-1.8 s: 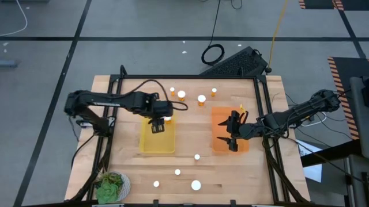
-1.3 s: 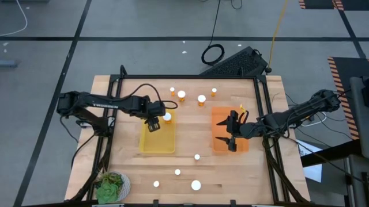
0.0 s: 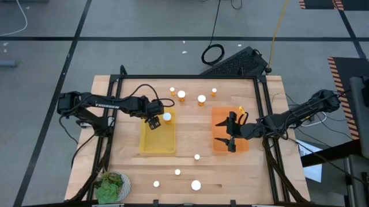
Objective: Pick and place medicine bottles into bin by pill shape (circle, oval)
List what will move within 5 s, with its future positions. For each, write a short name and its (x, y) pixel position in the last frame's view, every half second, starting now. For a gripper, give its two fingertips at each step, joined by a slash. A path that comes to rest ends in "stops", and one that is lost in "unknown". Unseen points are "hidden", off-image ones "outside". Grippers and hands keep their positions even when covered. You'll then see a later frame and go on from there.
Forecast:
robot's left gripper: (151, 108)/(156, 118) (154, 108)/(158, 117) (160, 106)/(163, 114) (164, 108)/(166, 116) (165, 108)/(166, 117) (168, 107)/(169, 116) stops
robot's right gripper: (215, 138)/(216, 126) (212, 132)/(214, 121) (207, 102)/(212, 93) (202, 101)/(205, 93) (208, 100)/(211, 92) (211, 89)/(213, 82) (211, 93)/(213, 86) (212, 94)/(213, 87) stops

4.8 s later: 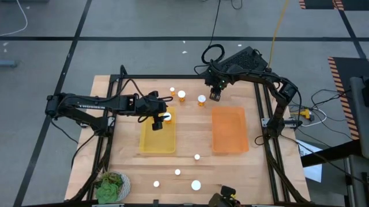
robot's left gripper: (168, 107)/(169, 116) (168, 107)/(169, 116) (168, 107)/(169, 116) (168, 107)/(169, 116) (168, 107)/(169, 116) (168, 106)/(170, 115) (169, 106)/(170, 115) (168, 106)/(170, 115) (168, 106)/(170, 115) (167, 101)/(170, 110) (176, 95)/(178, 104)
robot's right gripper: (212, 92)/(213, 89) (212, 94)/(213, 90) (214, 96)/(215, 92) (222, 106)/(223, 102) (228, 111)/(230, 107) (232, 116)/(234, 113) (232, 115)/(234, 111) (230, 115)/(233, 109) (225, 118)/(228, 112) (217, 122)/(220, 115) (216, 124)/(218, 116)

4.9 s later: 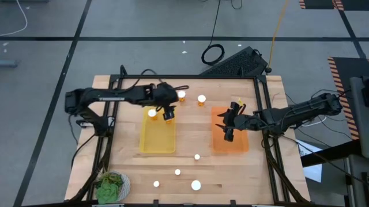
large amber pill bottle with white cap: (182, 96) (182, 96) (182, 96) (182, 96) (182, 96) (182, 96) (181, 96) hidden (171, 108) hidden hidden
robot's left gripper: (174, 97)/(176, 105) (180, 91)/(182, 100) (176, 82)/(179, 95) (182, 87)/(183, 99) (181, 88)/(183, 100) (180, 89)/(182, 100) (180, 93)/(181, 99) (181, 95)/(181, 103) (169, 102)/(170, 111) (156, 114)/(157, 122) (153, 124)/(155, 132)

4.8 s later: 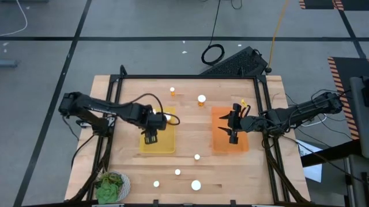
robot's left gripper: (153, 122)/(154, 130) (153, 123)/(155, 131) (152, 121)/(154, 130) (153, 121)/(155, 129) (151, 123)/(152, 131) (150, 137)/(152, 147) (156, 157)/(155, 167) (152, 176)/(149, 186) (155, 178)/(153, 188) (160, 180)/(157, 189) (161, 179)/(159, 185)

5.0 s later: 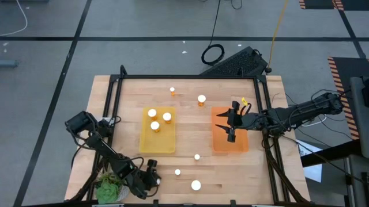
small amber pill bottle with white cap: (158, 182) (161, 169) (164, 157) (166, 146) (168, 144) (169, 143) (169, 143) stops
robot's left gripper: (161, 179)/(159, 185) (163, 176)/(161, 180) (166, 157)/(166, 161) (171, 145)/(171, 149) (173, 144)/(173, 149) (173, 142)/(174, 146) stops
robot's right gripper: (216, 124)/(217, 116) (212, 123)/(214, 115) (189, 133)/(191, 124) (173, 149)/(173, 138) (169, 150)/(169, 140) (169, 147)/(169, 138) (167, 147)/(167, 140) (167, 146)/(167, 140) (167, 146)/(167, 139) (167, 145)/(167, 140) (170, 144)/(170, 139)

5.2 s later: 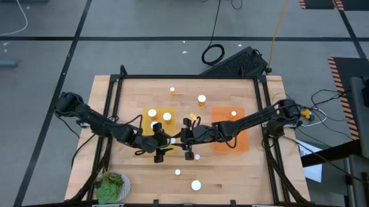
small amber pill bottle with white cap: (173, 141) (189, 136) (208, 128) (218, 121) stops
robot's left gripper: (173, 138)/(173, 149) (173, 137)/(173, 149) (173, 136)/(174, 148) (173, 135)/(174, 146) (173, 135)/(174, 146) (173, 135)/(174, 146) (174, 135)/(175, 146) (174, 134)/(175, 145) (178, 122)/(179, 133) (180, 113)/(181, 124) (177, 111)/(178, 122)
robot's right gripper: (172, 143)/(172, 138) (188, 137)/(189, 132) (207, 130)/(207, 125) (216, 121)/(218, 117) (217, 119)/(219, 116) (216, 121)/(218, 117) (216, 122)/(218, 116) (216, 120)/(219, 114) (218, 118)/(220, 112) stops

